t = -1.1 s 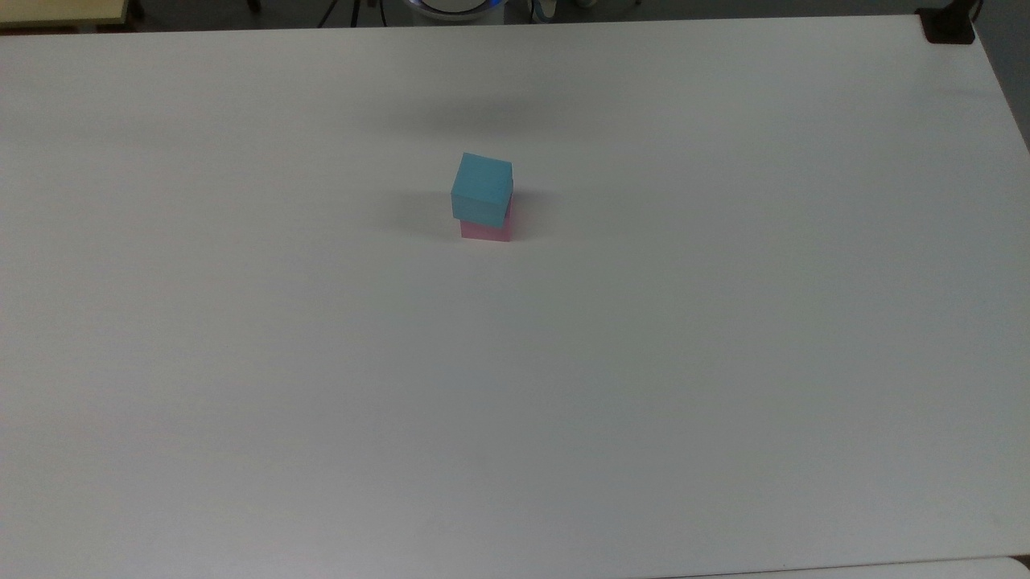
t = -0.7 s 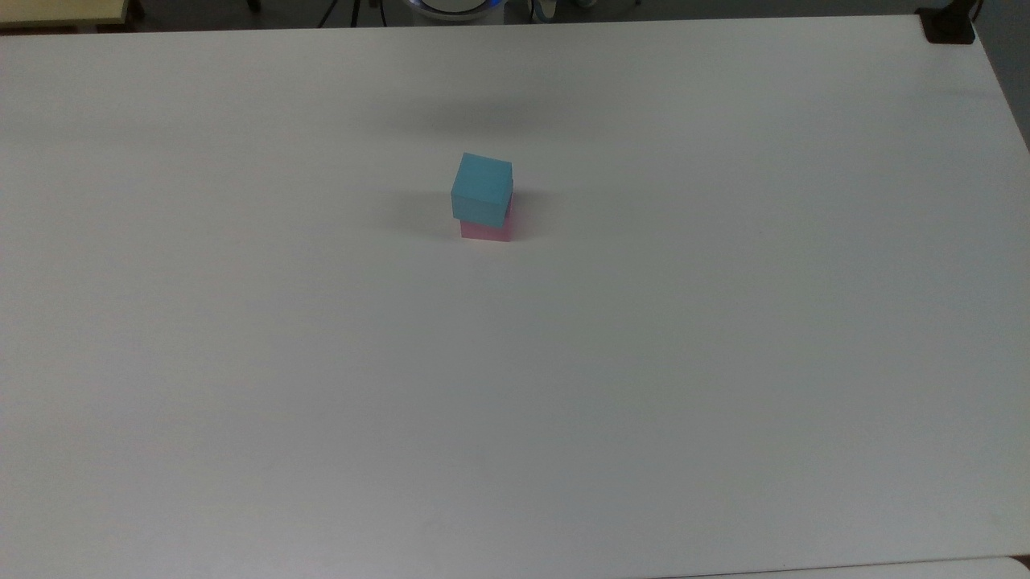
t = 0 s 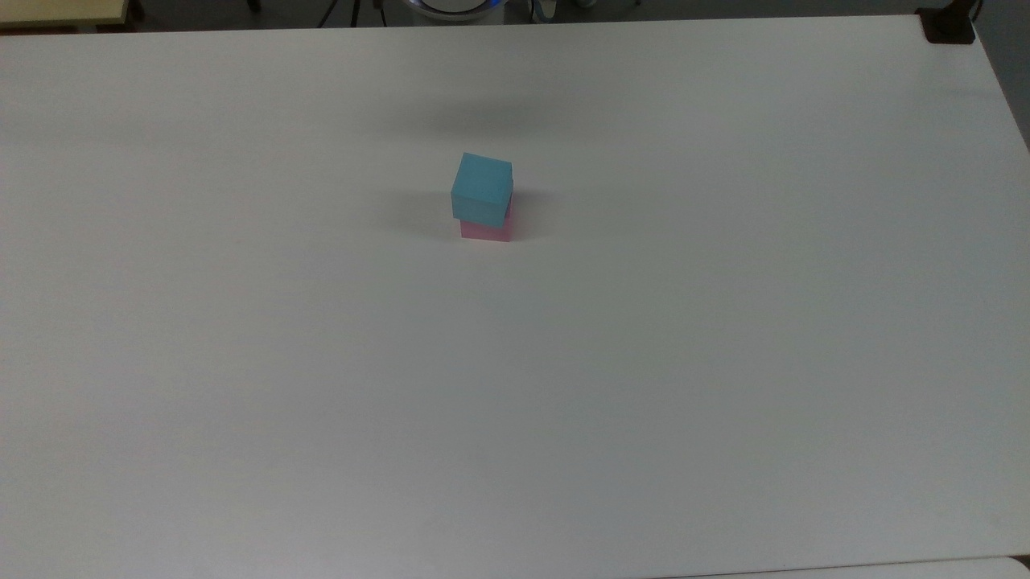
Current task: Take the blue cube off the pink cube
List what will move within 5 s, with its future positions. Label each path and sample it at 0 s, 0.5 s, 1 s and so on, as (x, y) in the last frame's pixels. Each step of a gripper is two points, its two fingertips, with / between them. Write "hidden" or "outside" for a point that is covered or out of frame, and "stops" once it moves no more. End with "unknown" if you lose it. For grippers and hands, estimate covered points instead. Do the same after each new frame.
blue cube: (483, 190) (483, 190) (483, 190) (483, 190) (482, 190) (449, 195) (358, 195) (300, 220) (292, 238) stops
gripper: outside/(374, 2) (305, 29)/(392, 17) (413, 121)/(489, 126) (441, 157)/(513, 166) (450, 169)/(519, 182) (441, 179)/(485, 188) (332, 181)/(379, 183) (275, 209)/(320, 211) (262, 228)/(320, 232) (229, 190)/(306, 198) (258, 23)/(346, 43)

